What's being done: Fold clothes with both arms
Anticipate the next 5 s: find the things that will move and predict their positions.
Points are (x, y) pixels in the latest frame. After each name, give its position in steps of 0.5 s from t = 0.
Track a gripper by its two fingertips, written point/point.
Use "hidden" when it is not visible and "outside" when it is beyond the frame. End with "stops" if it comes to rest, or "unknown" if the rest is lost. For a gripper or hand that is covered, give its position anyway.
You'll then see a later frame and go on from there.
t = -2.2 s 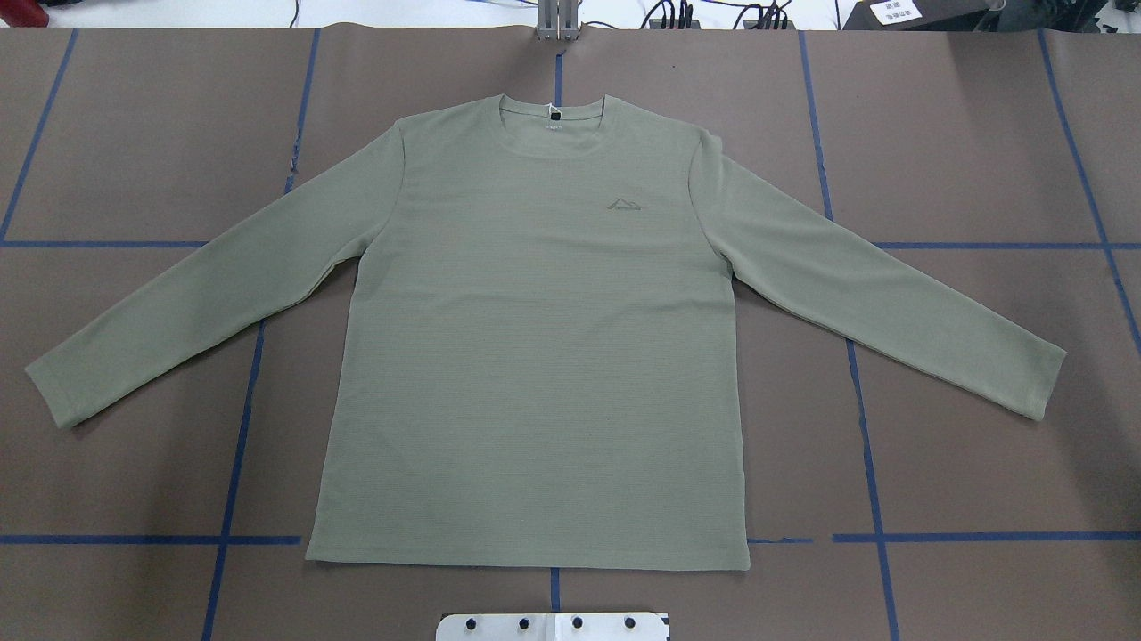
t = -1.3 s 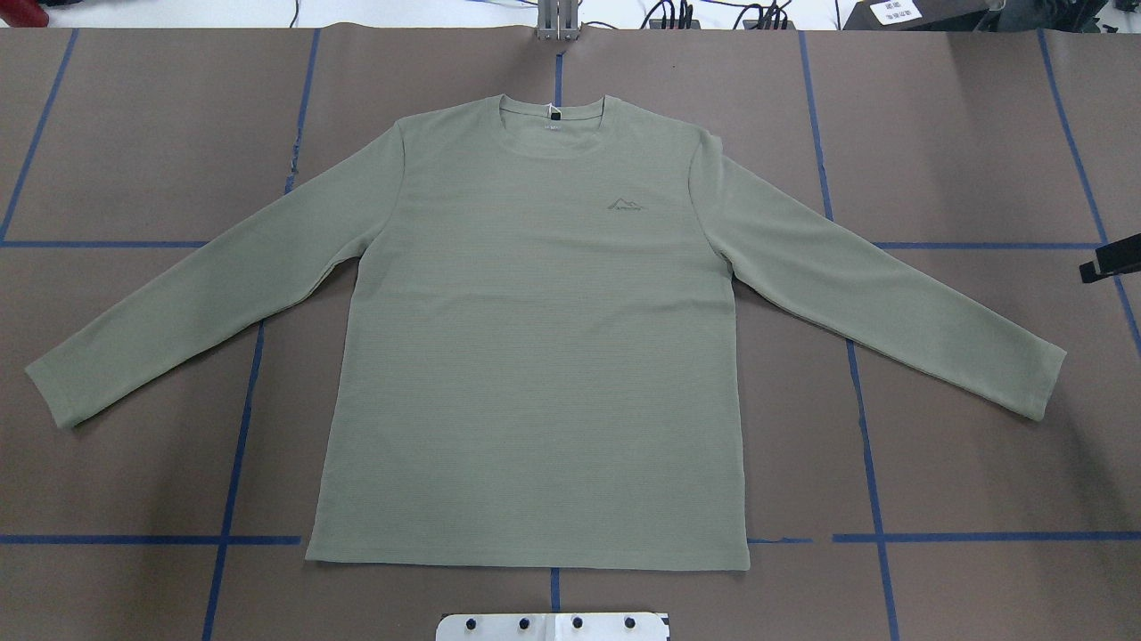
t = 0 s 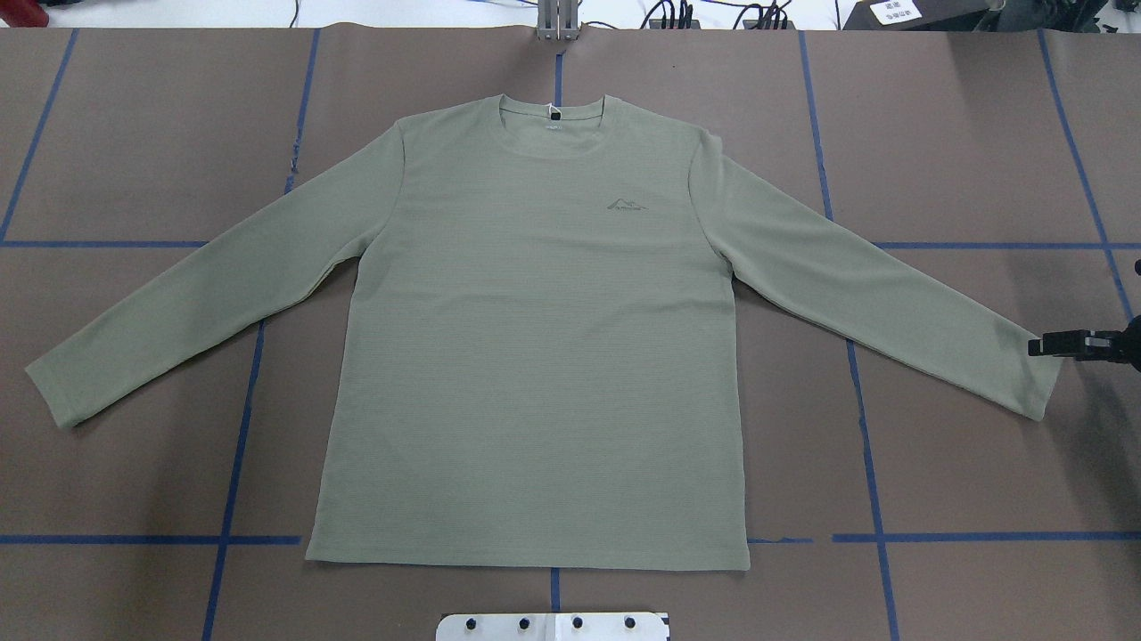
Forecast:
green long-sleeve shirt: (540, 335) (540, 335) (540, 335) (539, 334) (526, 333) (506, 334) stops
robot's right gripper: (1029, 349)/(1073, 353) (1029, 347)/(1068, 350) (1038, 345)/(1039, 345) (1006, 312)/(1008, 313) (864, 231)/(866, 232) (665, 129)/(667, 129) (492, 107)/(493, 107) (408, 162)/(410, 162) (363, 167)/(365, 168) (327, 155)/(382, 171) (372, 126)/(445, 139)

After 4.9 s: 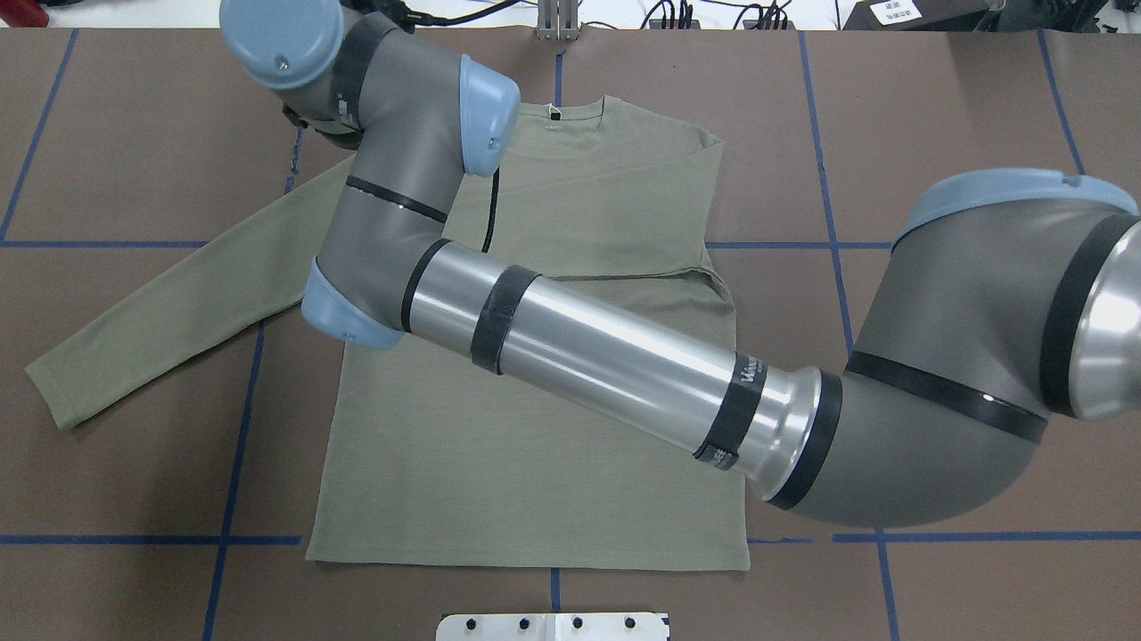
robot's left gripper: outside outside outside outside/(30, 258) (1, 320)/(57, 351) (26, 373)/(78, 408) (49, 397)/(89, 428) (50, 407)/(81, 431) (53, 414)/(79, 434) (64, 422)/(71, 427) (76, 392)/(77, 392)
robot's right gripper: (344, 134)/(418, 151) (476, 103)/(549, 99) (696, 66)/(771, 50) (960, 123)/(1033, 102) (1079, 192)/outside (1092, 197)/outside stops

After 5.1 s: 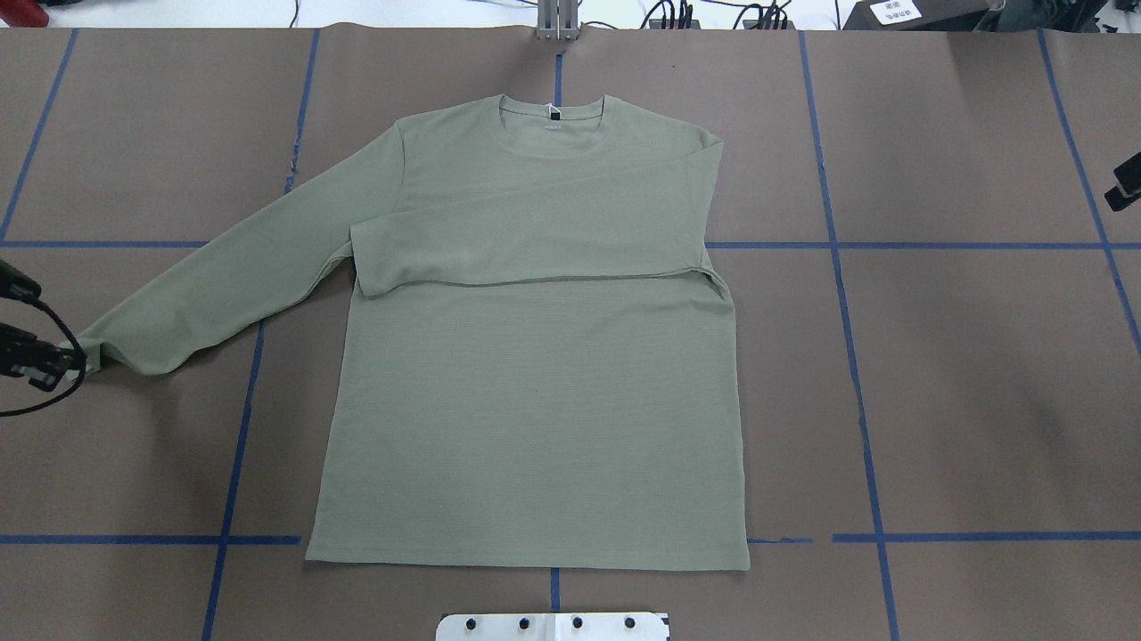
green long-sleeve shirt: (503, 337) (517, 333) (530, 334) (537, 337) stops
robot's left gripper: (84, 354)/(85, 355) (191, 187)/(192, 188) (376, 128)/(378, 128) (554, 191)/(555, 192) (627, 265)/(628, 265) (633, 270)/(663, 277) (562, 237)/(625, 251) (413, 153)/(474, 175) (283, 98)/(337, 127) (243, 85)/(293, 112) (240, 85)/(290, 111)
robot's right gripper: (1114, 205)/outside outside outside outside outside outside (1106, 185)/outside (925, 162)/(1000, 153) (702, 183)/(775, 173) (581, 217)/(637, 209) (556, 244)/(598, 235)

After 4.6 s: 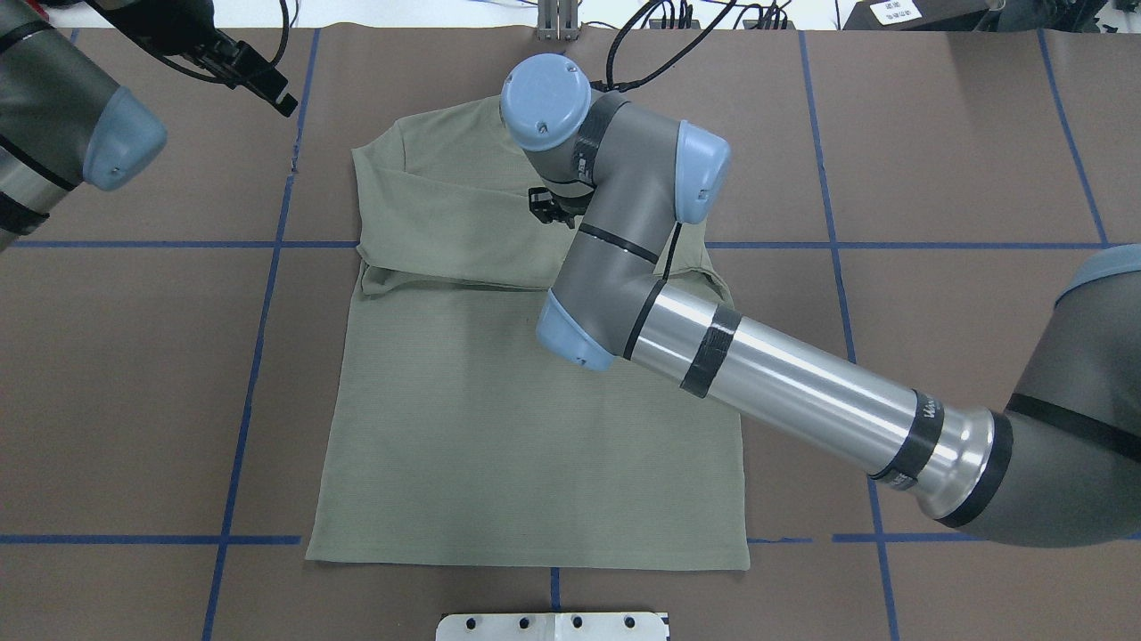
robot's left gripper: (241, 85)/(291, 111) (240, 85)/(290, 111) (240, 85)/(290, 111) (241, 84)/(291, 110) (242, 84)/(291, 110) (242, 83)/(292, 110) (242, 83)/(292, 109) (241, 83)/(293, 108) (227, 122)/(290, 131) (221, 233)/(290, 234) (240, 365)/(302, 353)
robot's right gripper: (573, 223)/(626, 215) (554, 247)/(596, 238) (554, 254)/(590, 246) (570, 253)/(576, 251) (592, 227)/(593, 227) (651, 219)/(652, 219) (671, 214)/(672, 213) (644, 217)/(682, 204) (649, 217)/(713, 210) (711, 298)/(780, 307) (715, 406)/(781, 428)

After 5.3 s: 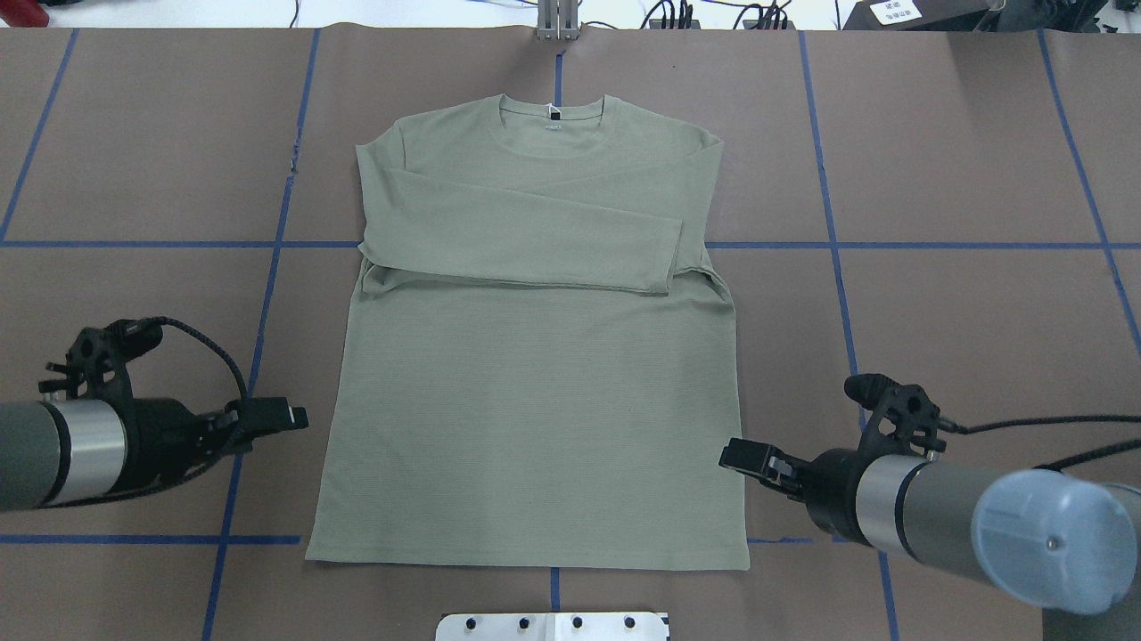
robot's left gripper: (251, 437)/(306, 415) (278, 519)/(322, 493) (291, 543)/(335, 521) (304, 543)/(345, 523) (308, 545)/(346, 526) (311, 548)/(347, 530) (313, 555)/(348, 539) (327, 554)/(340, 548) (338, 548)/(339, 547) (354, 539)/(355, 538) (357, 533)/(359, 532)
robot's right gripper: (724, 454)/(787, 483) (730, 489)/(791, 520) (731, 488)/(791, 519) (730, 488)/(790, 519) (730, 488)/(791, 519) (729, 488)/(790, 519) (727, 489)/(788, 520) (726, 489)/(786, 520) (729, 495)/(789, 528) (736, 509)/(787, 547) (708, 528)/(756, 562)

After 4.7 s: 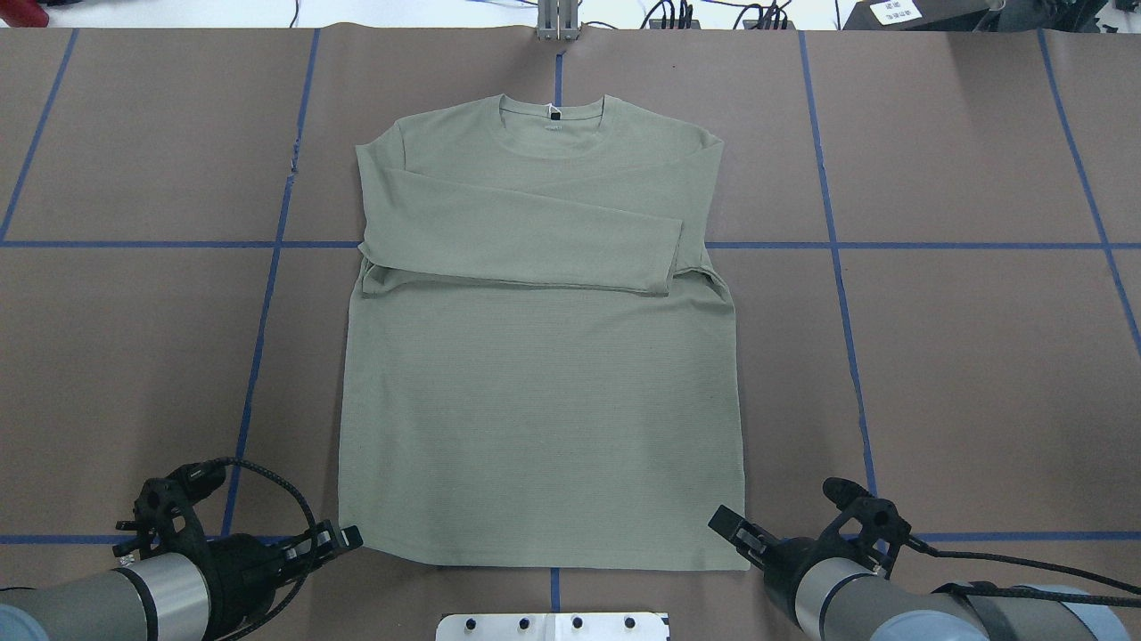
green long-sleeve shirt: (542, 340) (542, 340) (542, 340) (542, 340) (542, 340) (542, 340) (545, 347) (539, 413) (540, 330) (540, 297) (539, 285)
robot's left gripper: (357, 535)/(358, 534) (357, 533)/(359, 532) (357, 534)/(359, 533) (357, 534)/(359, 533) (357, 534)/(359, 533) (357, 534)/(359, 533) (352, 559)/(354, 558) (286, 564)/(288, 563) (339, 406)/(342, 406) (341, 227)/(344, 227) (339, 166)/(341, 165)
robot's right gripper: (719, 519)/(769, 555) (709, 532)/(756, 564) (708, 536)/(750, 564) (714, 535)/(754, 560) (716, 538)/(753, 561) (725, 544)/(738, 553) (751, 549)/(754, 550) (815, 553)/(818, 555) (773, 397)/(777, 398) (729, 256)/(731, 257) (686, 180)/(689, 181)

